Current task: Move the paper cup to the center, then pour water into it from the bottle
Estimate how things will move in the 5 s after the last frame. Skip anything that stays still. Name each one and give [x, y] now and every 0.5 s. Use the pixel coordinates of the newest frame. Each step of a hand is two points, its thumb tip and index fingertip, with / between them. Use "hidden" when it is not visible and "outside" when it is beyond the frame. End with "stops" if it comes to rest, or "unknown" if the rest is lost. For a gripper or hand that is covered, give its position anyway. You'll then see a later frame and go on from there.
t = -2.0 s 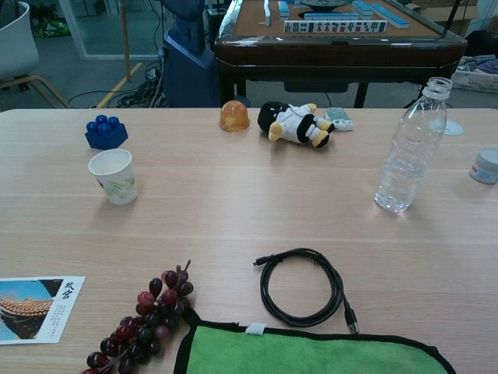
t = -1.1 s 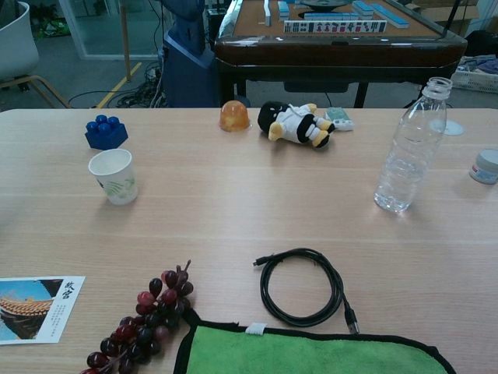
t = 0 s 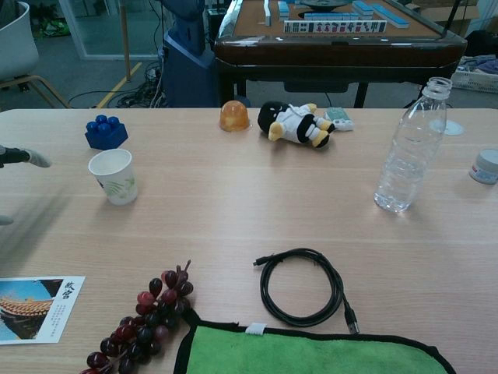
white floral paper cup: [115, 177] [115, 177] [115, 177] [135, 175] [162, 176] [188, 177] [215, 179] [239, 181] [254, 181] [268, 182] [286, 185]
left robot hand: [12, 221]/[51, 164] [34, 211]/[66, 170] [62, 207]/[90, 170] [87, 207]/[114, 169] [115, 211]/[142, 173] [142, 214]/[170, 175] [169, 222]/[196, 182] [191, 229]/[219, 188] [209, 227]/[235, 188] [223, 228]/[249, 189] [239, 230]/[265, 191]

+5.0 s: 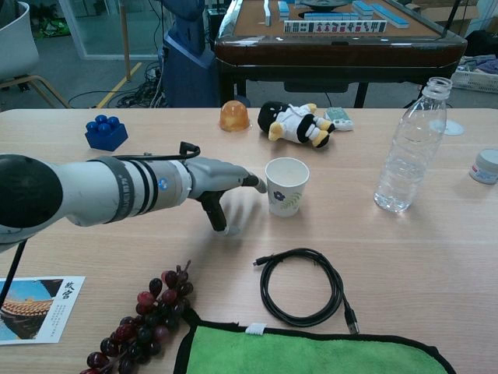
white floral paper cup: [286, 185] [298, 188] stops
left robot hand: [239, 230]/[265, 191] [250, 230]/[276, 191] [228, 220]/[254, 180] [155, 192]/[184, 149] [68, 179]/[106, 125] [0, 171]/[15, 104] outside outside outside outside outside
right robot hand: outside outside outside outside outside outside outside outside [465, 166]/[457, 95] [426, 175]/[417, 109] [405, 179]/[397, 116]

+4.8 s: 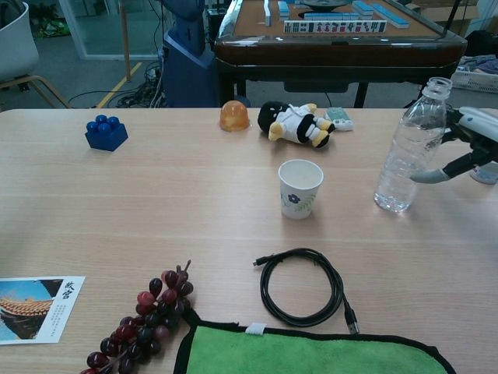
clear plastic water bottle: [412, 149] [403, 150] [396, 152] [394, 152] [397, 135] [383, 119] [363, 122] [366, 130] [370, 136] stops
right robot hand: [411, 178]/[404, 115] [395, 182]/[387, 119] [386, 188]/[375, 136] [381, 185]/[384, 137] [383, 171]/[385, 118] [378, 156]/[374, 102] [371, 153]/[349, 100] [382, 157]/[352, 109] [391, 158]/[354, 116] [397, 156]/[359, 118] [398, 154]/[356, 119]

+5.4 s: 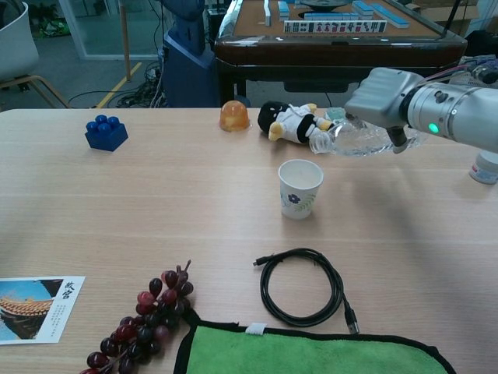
clear plastic water bottle: [367, 136] [364, 136] [363, 137] [359, 138] [354, 138] [354, 139] [358, 143] [360, 139] [366, 139] [371, 145] [374, 151]
right robot hand: [395, 151]/[350, 119] [395, 149]/[348, 119] [398, 146]/[348, 120] [396, 144]/[344, 121] [392, 143]/[339, 121] [388, 147]/[339, 122] [382, 161]/[344, 126] [372, 167]/[349, 122] [367, 173]/[358, 121] [365, 181]/[365, 127] [363, 187]/[367, 136]

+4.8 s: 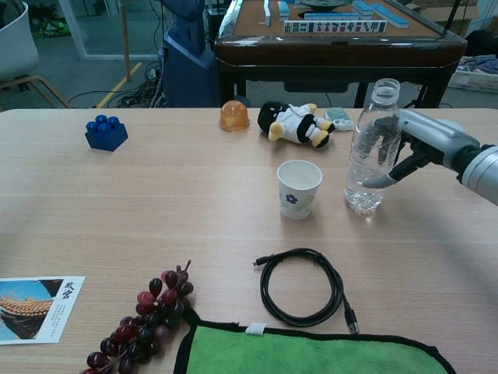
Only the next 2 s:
right robot hand: [363, 184]/[366, 132] [363, 191]/[369, 140] [373, 187]/[360, 132] [432, 174]/[411, 110] outside

